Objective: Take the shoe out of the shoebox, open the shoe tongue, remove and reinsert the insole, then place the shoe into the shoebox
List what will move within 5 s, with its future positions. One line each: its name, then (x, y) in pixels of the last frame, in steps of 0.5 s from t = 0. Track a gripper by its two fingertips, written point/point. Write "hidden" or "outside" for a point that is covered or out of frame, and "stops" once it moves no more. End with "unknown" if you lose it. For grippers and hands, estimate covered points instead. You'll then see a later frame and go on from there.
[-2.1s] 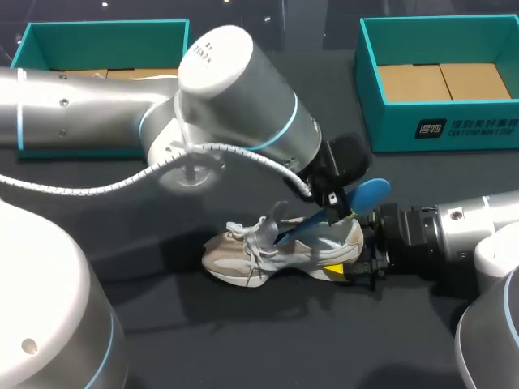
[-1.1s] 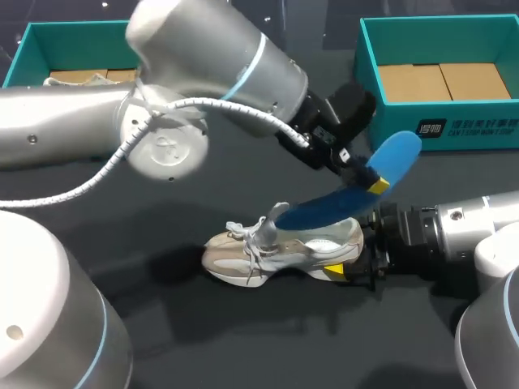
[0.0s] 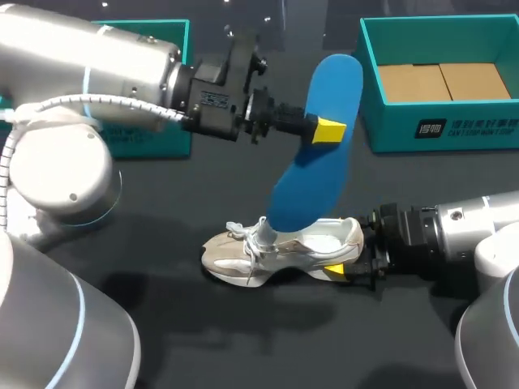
blue and black insole: (317, 146) (295, 153) (282, 159) stops
robot's left gripper: (344, 131)/(344, 133) (312, 136)/(312, 138) (300, 143)/(300, 145) stops
robot's right gripper: (326, 270)/(325, 237) (326, 270)/(325, 237) (326, 270)/(325, 237) (326, 270)/(325, 237) (328, 270)/(328, 238) (350, 274)/(350, 239) (359, 265)/(363, 234) (357, 263)/(362, 229) (344, 256)/(352, 221) (337, 255)/(344, 217) (329, 237)/(334, 199)

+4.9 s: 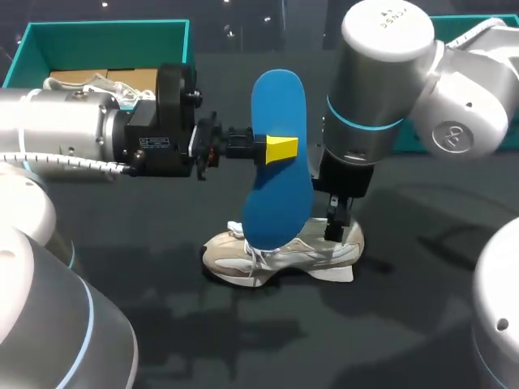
beige and white sneaker: (284, 250) (284, 250) (284, 250) (284, 248) (285, 244) (285, 239) (288, 231) (292, 223) (296, 214) (299, 220) (301, 228)
robot's right gripper: (331, 242)/(337, 204) (319, 227)/(322, 201) (310, 234)/(312, 208) (308, 239)/(309, 223) (306, 236)/(306, 234) (307, 232)/(307, 231) (315, 227)/(316, 225) (313, 223)/(314, 222) (321, 229)/(323, 229) (323, 236)/(324, 236) (321, 240)/(323, 240)

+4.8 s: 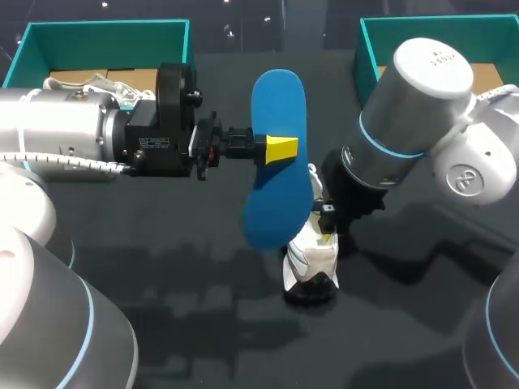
blue and black insole: (279, 161) (279, 161) (279, 161) (279, 161) (279, 161) (278, 159) (274, 139) (268, 106) (272, 103) (270, 94) (279, 96)
robot's left gripper: (297, 144)/(297, 146) (297, 144)/(297, 146) (297, 144)/(297, 146) (297, 144)/(297, 146) (297, 144)/(297, 146) (297, 144)/(297, 146) (292, 124)/(293, 126) (286, 104)/(286, 107) (292, 107)/(292, 110) (292, 110)/(291, 113) (298, 114)/(298, 117)
robot's right gripper: (323, 239)/(325, 239) (321, 245)/(322, 245) (312, 248)/(325, 249) (302, 224)/(341, 233) (316, 213)/(350, 225) (332, 174)/(356, 199) (331, 164)/(351, 190) (333, 143)/(346, 174) (337, 108)/(342, 146) (339, 97)/(342, 136) (335, 68)/(333, 111)

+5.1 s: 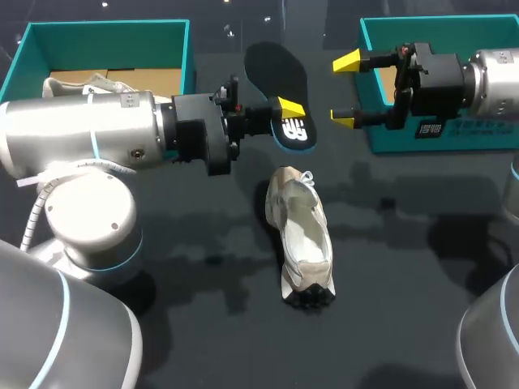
blue and black insole: (281, 96) (295, 105) (307, 100) (312, 101) (312, 100) (313, 105) (313, 112) (313, 115) (311, 122) (309, 130) (308, 133)
robot's left gripper: (303, 114)/(302, 117) (317, 121)/(317, 124) (329, 119)/(329, 121) (334, 120)/(333, 122) (335, 122)/(334, 124) (322, 106)/(319, 126) (282, 83)/(266, 119) (277, 72)/(255, 108) (280, 38)/(248, 74) (290, 33)/(248, 65) (324, 24)/(275, 50)
robot's right gripper: (332, 69)/(330, 111) (322, 72)/(322, 113) (310, 76)/(310, 109) (302, 92)/(302, 105) (303, 102)/(303, 104) (304, 107)/(304, 109) (303, 114)/(303, 116) (302, 116)/(302, 118) (299, 131)/(299, 133) stops

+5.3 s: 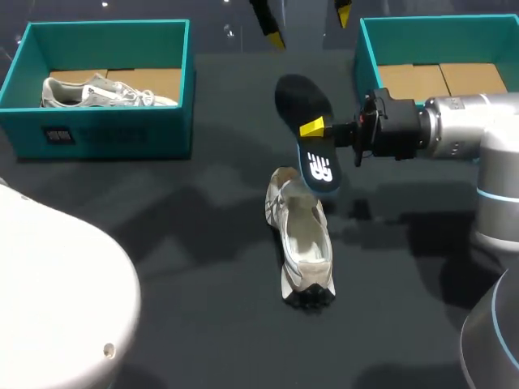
blue and black insole: (308, 133) (308, 133) (308, 133) (308, 133) (308, 133) (308, 133) (308, 133) (308, 133) (306, 133) (302, 133) (297, 136)
robot's left gripper: (338, 26)/(286, 45) (355, 42)/(302, 48) (359, 48)/(307, 47) (357, 45)/(305, 45) (325, 56)/(270, 62) (293, 66)/(241, 80) (282, 61)/(236, 86) (271, 74)/(234, 105) (254, 79)/(230, 117) (265, 91)/(248, 132) (277, 101)/(269, 139)
robot's right gripper: (299, 132)/(299, 135) (299, 133)/(299, 135) (299, 133)/(299, 135) (299, 133)/(299, 135) (299, 133)/(299, 135) (299, 133)/(299, 135) (299, 133)/(299, 135) (299, 133)/(299, 135) (299, 133)/(299, 135) (296, 129)/(295, 131) (286, 134)/(286, 136)

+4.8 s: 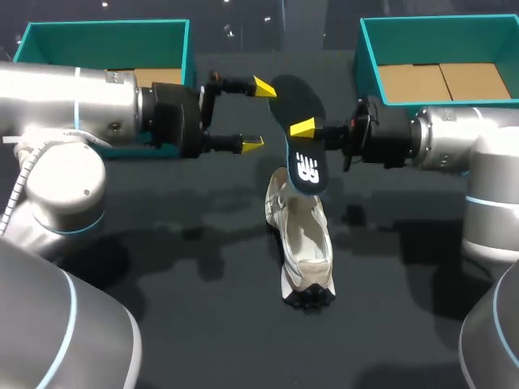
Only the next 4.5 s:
blue and black insole: (299, 133) (295, 139) (293, 142) (293, 142) (292, 142) (285, 146) (256, 153) (250, 157) (246, 168) (250, 187)
robot's left gripper: (274, 97)/(263, 140) (282, 111)/(278, 135) (291, 120)/(289, 136) (297, 125)/(296, 133) (299, 129)/(298, 132) (293, 130)/(293, 133) (264, 137)/(264, 140) (258, 140)/(257, 142) (254, 150)/(253, 153) (259, 177)/(258, 181)
robot's right gripper: (289, 132)/(289, 134) (283, 137)/(283, 139) (282, 140)/(282, 142) (281, 141)/(281, 143) (282, 142)/(281, 144) (292, 138)/(288, 156) (337, 132)/(327, 160) (337, 134)/(326, 160) (366, 171)/(361, 174) (368, 209)/(367, 190)

